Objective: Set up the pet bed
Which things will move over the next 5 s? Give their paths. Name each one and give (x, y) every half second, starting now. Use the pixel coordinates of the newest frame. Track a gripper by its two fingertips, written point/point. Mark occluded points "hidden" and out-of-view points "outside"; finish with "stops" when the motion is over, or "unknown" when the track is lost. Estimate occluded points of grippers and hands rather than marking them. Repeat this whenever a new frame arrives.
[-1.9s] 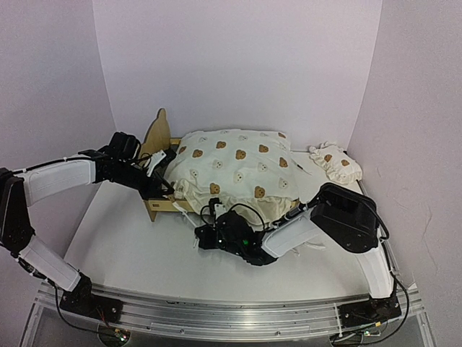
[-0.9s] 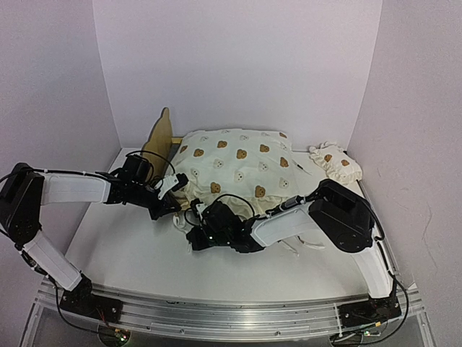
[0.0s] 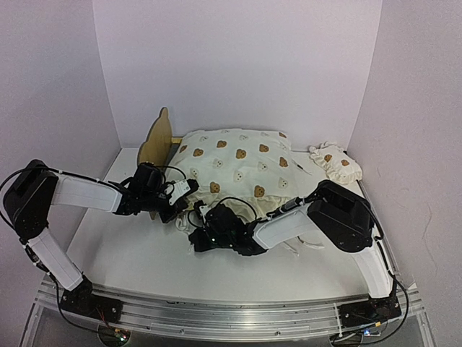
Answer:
robot's left gripper: (185, 205)/(186, 206) (185, 200)/(185, 201) (166, 166)/(166, 166) (146, 159)/(146, 159) (142, 158)/(142, 158) (151, 240)/(151, 240) (142, 254)/(131, 271) (177, 159)/(181, 184) (176, 182)/(178, 189) (171, 179)/(172, 179) (162, 197)/(162, 203)
robot's right gripper: (191, 238)/(191, 238) (194, 239)/(194, 239) (199, 233)/(199, 233) (204, 235)/(204, 235) (207, 238)/(207, 238) (185, 250)/(193, 245) (255, 153)/(268, 157) (272, 130)/(286, 136) (269, 145)/(274, 147) (269, 133)/(269, 133) (261, 137)/(269, 140)

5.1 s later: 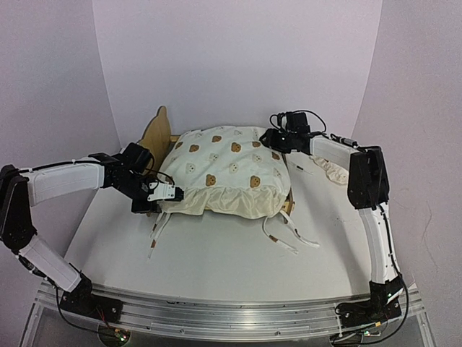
wooden pet bed frame: (214, 171) (214, 171) (214, 171) (209, 180) (204, 190) (202, 195) (202, 195) (223, 189) (240, 186) (232, 188) (219, 191)
large ruffled bear-print cushion with ties: (225, 173) (224, 173) (224, 173) (219, 186) (216, 199) (215, 205) (215, 205) (236, 202) (242, 192) (230, 194) (215, 200)
robot's left gripper: (161, 200)/(160, 212) (165, 133)/(176, 155) (126, 124)/(150, 136) (129, 132)/(150, 145) (145, 113)/(163, 127) (154, 138)/(161, 162) (138, 233)/(138, 257) (156, 215)/(155, 237) (184, 171)/(188, 191) (173, 164)/(181, 182) (154, 151)/(165, 167)
robot's right gripper: (261, 140)/(272, 144) (284, 141)/(296, 145) (284, 177)/(293, 180) (285, 203)/(289, 203) (282, 234)/(296, 233) (306, 157)/(322, 160) (280, 168)/(291, 173) (290, 178)/(300, 185) (297, 201)/(307, 206) (266, 237)/(277, 240) (236, 245)/(250, 245)

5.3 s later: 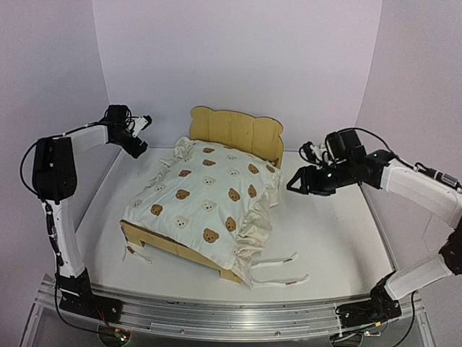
wooden pet bed frame: (209, 193) (209, 193) (210, 192) (220, 195) (231, 188) (239, 181) stops
large ruffled bear-print cushion with ties: (206, 204) (206, 204) (206, 203) (212, 206) (219, 194) (223, 183) (223, 183) (223, 182) (225, 180) (226, 177) (227, 172)
robot's left gripper: (131, 136)/(146, 150) (119, 157)/(129, 178) (115, 219)/(122, 242) (127, 204)/(135, 224) (151, 170)/(160, 186) (153, 156)/(165, 171) (138, 132)/(152, 148) (165, 177)/(172, 200) (163, 177)/(171, 200) (163, 177)/(171, 200) (171, 186)/(175, 200)
robot's right gripper: (286, 188)/(300, 189) (286, 132)/(296, 132) (277, 127)/(279, 127) (295, 144)/(298, 143) (319, 170)/(325, 170) (317, 186)/(329, 186) (301, 159)/(311, 158) (258, 198)/(276, 190) (273, 194)/(273, 194) (278, 170)/(278, 170) (281, 154)/(281, 154)

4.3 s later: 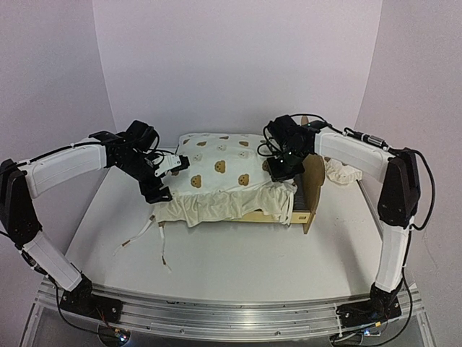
large ruffled bear-print cushion with ties: (226, 179) (227, 173) (231, 172) (238, 173) (240, 172) stops
robot's left gripper: (163, 177)/(171, 200) (167, 180)/(174, 202) (177, 184)/(177, 185) (188, 169)/(189, 170) (191, 169)/(191, 170) (191, 169)/(192, 170) (184, 163)/(193, 174) (157, 161)/(165, 171) (177, 192)/(181, 198) (180, 189)/(180, 189) (183, 157)/(183, 157)
robot's right gripper: (276, 178)/(277, 178) (276, 155)/(276, 155) (279, 157)/(283, 157) (254, 151)/(266, 148) (184, 207)/(194, 205) (177, 196)/(182, 197) (184, 193)/(184, 193) (192, 176)/(192, 176) (191, 174)/(191, 174) (194, 173)/(194, 173) (196, 169)/(196, 169)

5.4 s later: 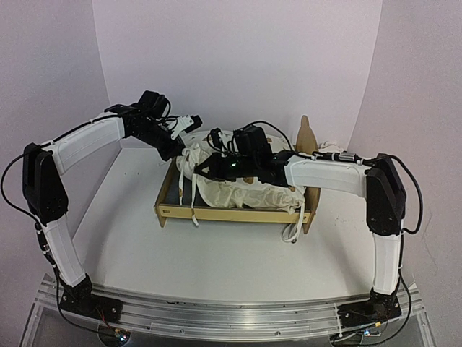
robot's left gripper: (186, 153)/(186, 153) (186, 151)/(186, 151) (184, 169)/(184, 169) (187, 157)/(187, 157) (186, 161)/(186, 161) (185, 171)/(185, 171) (185, 164)/(185, 164) (188, 178)/(189, 179) (174, 166)/(181, 178) (167, 187)/(168, 200) (157, 205)/(158, 221)
robot's right gripper: (197, 172)/(197, 172) (197, 173)/(197, 173) (198, 175)/(198, 175) (199, 178)/(199, 178) stops

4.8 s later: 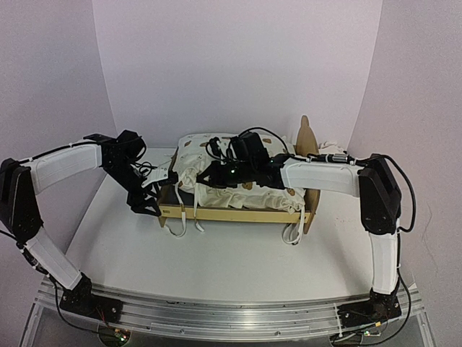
robot's left gripper: (160, 197)/(160, 215) (170, 219)/(172, 234) (184, 230)/(185, 240) (184, 228)/(185, 233) (181, 227)/(182, 228) (186, 182)/(186, 183) (193, 195)/(193, 195) (193, 205)/(193, 205) (188, 198)/(189, 209) (181, 204)/(181, 215) (175, 206)/(176, 219)
robot's right gripper: (199, 180)/(199, 180) (200, 180)/(200, 180) (200, 180)/(200, 180) (200, 179)/(200, 179) (200, 179)/(200, 179) (206, 184)/(206, 184) (208, 185)/(208, 185) (208, 185)/(208, 185) (208, 185)/(208, 185) (201, 197)/(201, 197) (207, 230)/(212, 229)

